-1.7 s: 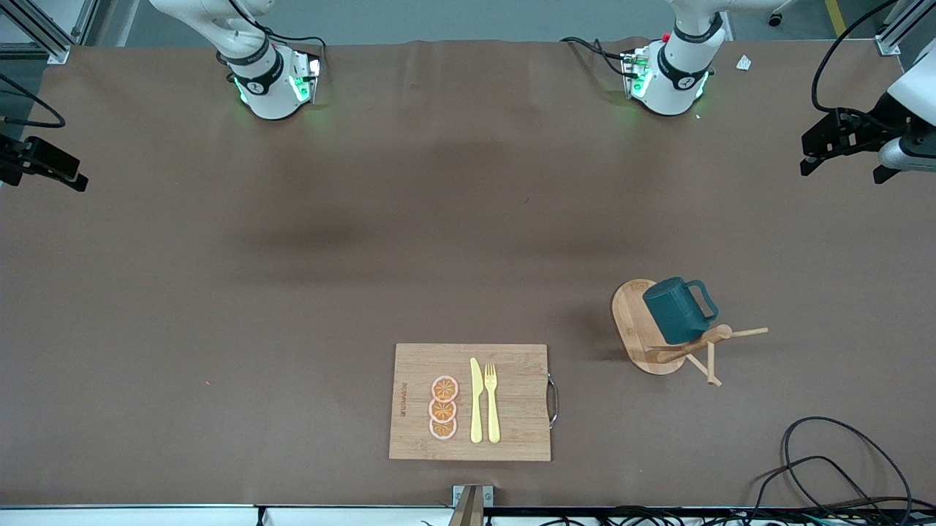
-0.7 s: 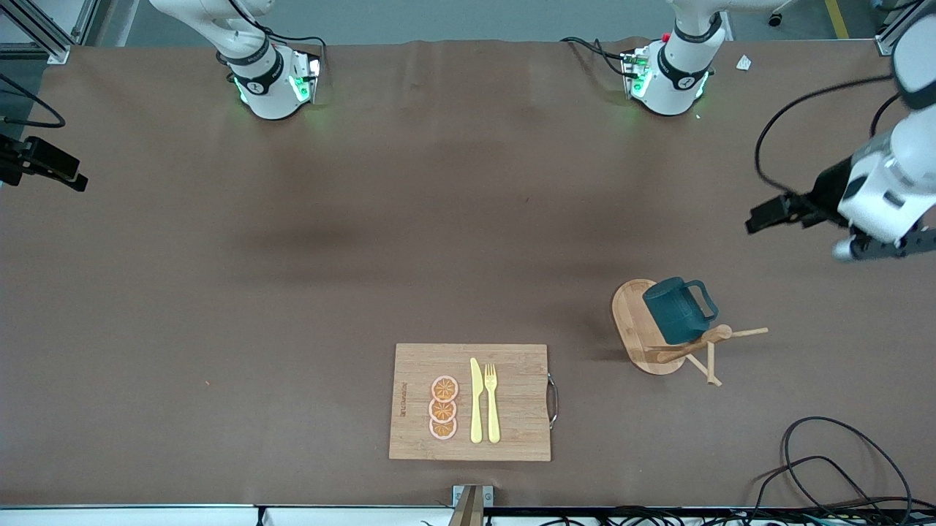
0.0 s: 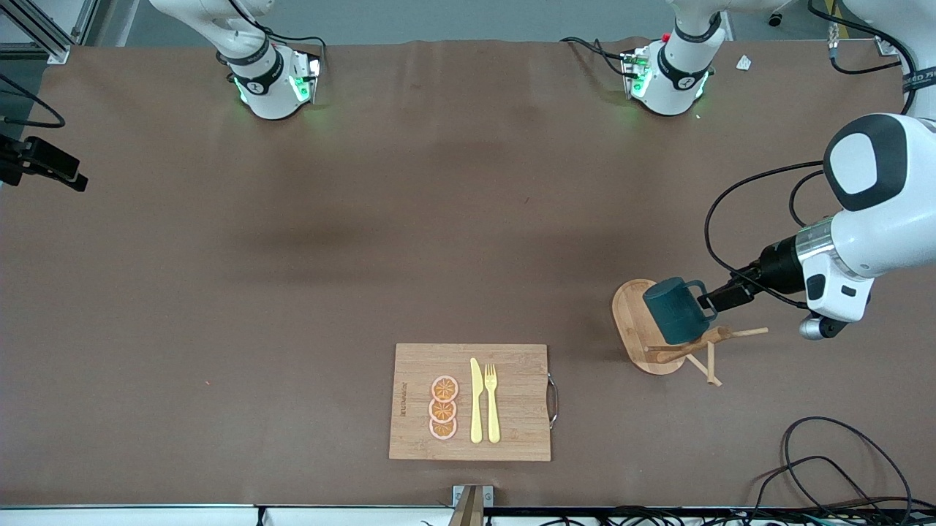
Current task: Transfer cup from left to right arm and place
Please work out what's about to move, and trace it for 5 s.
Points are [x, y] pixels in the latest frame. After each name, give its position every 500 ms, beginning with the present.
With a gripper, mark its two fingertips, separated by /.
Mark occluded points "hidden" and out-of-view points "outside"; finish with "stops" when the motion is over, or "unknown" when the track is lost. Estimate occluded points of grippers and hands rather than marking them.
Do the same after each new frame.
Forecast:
dark teal mug: [679, 310] [677, 310] [676, 310] [673, 308] [666, 302] [646, 285] [600, 255] [555, 225] [504, 212] [466, 215] [428, 219]
robot's left gripper: [703, 303]/[733, 279] [687, 313]/[714, 289] [674, 324]/[700, 299] [666, 329]/[690, 306] [661, 328]/[684, 307] [655, 303]/[677, 279] [616, 269]/[641, 244] [548, 237]/[580, 215] [475, 215]/[512, 199] [433, 212]/[470, 204] [406, 215]/[442, 214]

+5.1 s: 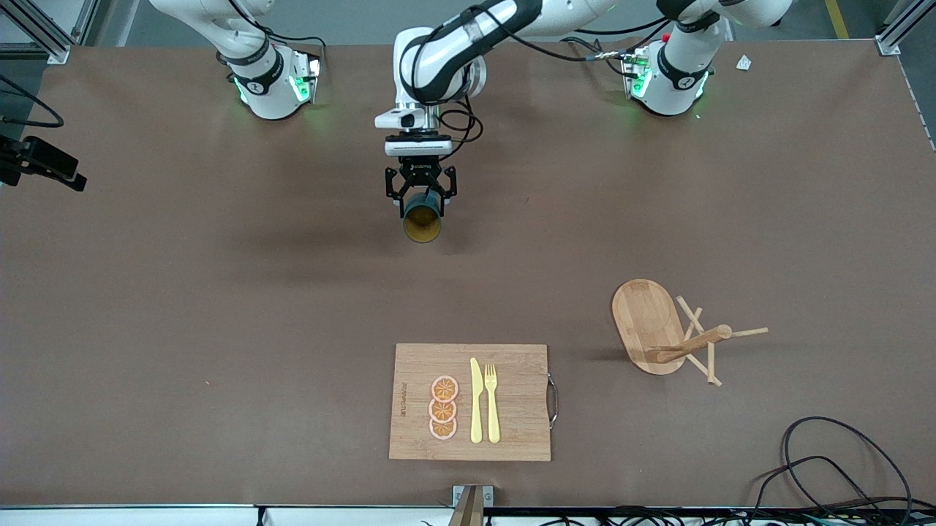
robot's left gripper: [405, 217]/[441, 216] [403, 231]/[437, 233] [411, 235]/[443, 238] [411, 230]/[447, 233] [412, 218]/[449, 217] [406, 204]/[445, 199] [416, 210]/[460, 205] [463, 225]/[511, 223] [495, 238]/[546, 238] [532, 237]/[586, 238] [597, 233]/[655, 237]
robot's right gripper: [20, 181]/[82, 186] [20, 181]/[82, 186] [19, 180]/[81, 185] [20, 180]/[81, 185] [20, 180]/[81, 185] [22, 181]/[83, 185] [38, 183]/[97, 184] [82, 181]/[139, 185] [140, 187]/[195, 193] [202, 221]/[254, 227] [271, 240]/[320, 246]

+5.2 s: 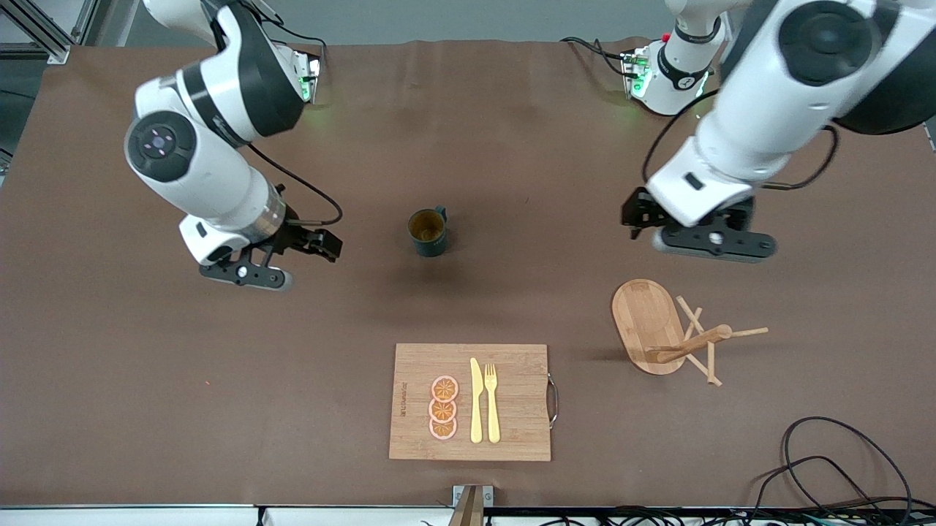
robot's left gripper: [635, 234]/[695, 241] [716, 229]/[780, 243] [790, 216]/[860, 229] [773, 203]/[841, 218] [759, 201]/[826, 217] [771, 204]/[838, 218] [796, 211]/[862, 218] [801, 214]/[868, 219] [798, 225]/[864, 230] [789, 223]/[855, 230] [786, 222]/[852, 230]
robot's right gripper: [285, 250]/[333, 257] [334, 253]/[378, 260] [361, 246]/[401, 254] [370, 235]/[409, 242] [380, 224]/[418, 230] [388, 220]/[425, 225] [387, 221]/[424, 226] [394, 225]/[428, 230] [397, 226]/[426, 231] [402, 228]/[422, 231] [409, 229]/[416, 230]

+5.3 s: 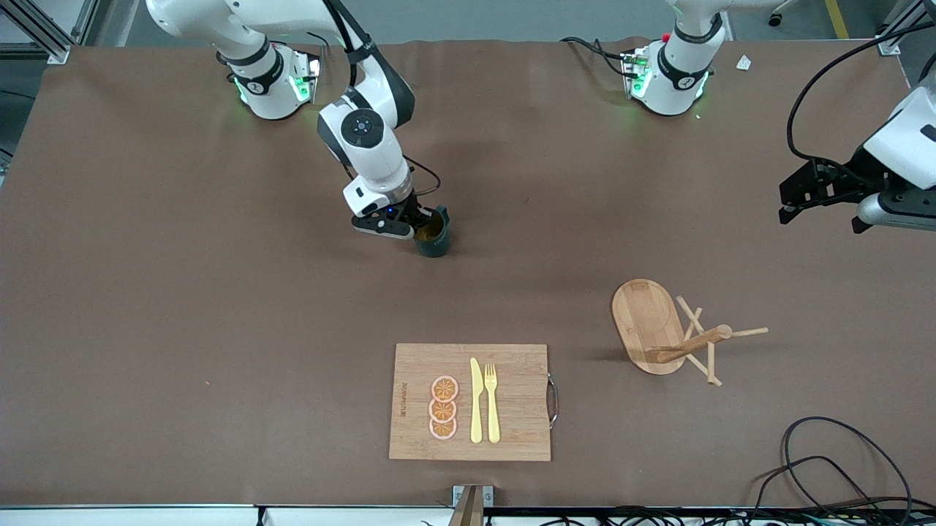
dark teal mug: [431, 232] [414, 241] [396, 249] [345, 259] [264, 262] [231, 255] [216, 249] [205, 252] stops
robot's right gripper: [412, 229]/[414, 230] [414, 228]/[416, 229] [384, 246]/[386, 247] [334, 257]/[336, 257] [235, 262]/[237, 263] [202, 252]/[204, 252] [196, 248]/[198, 248] [180, 249]/[182, 250] [184, 251]/[186, 252] [171, 250]/[196, 253] [159, 244]/[195, 248]

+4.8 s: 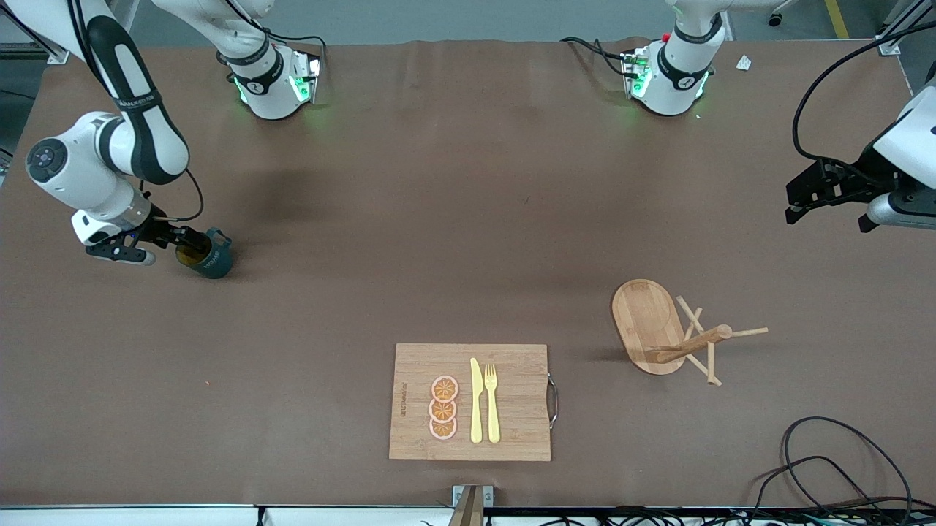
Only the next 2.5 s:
robot's right gripper: [165, 245]/[200, 250] [135, 237]/[174, 240] [87, 216]/[134, 215] [42, 182]/[96, 179] [38, 167]/[98, 164] [47, 176]/[107, 174]

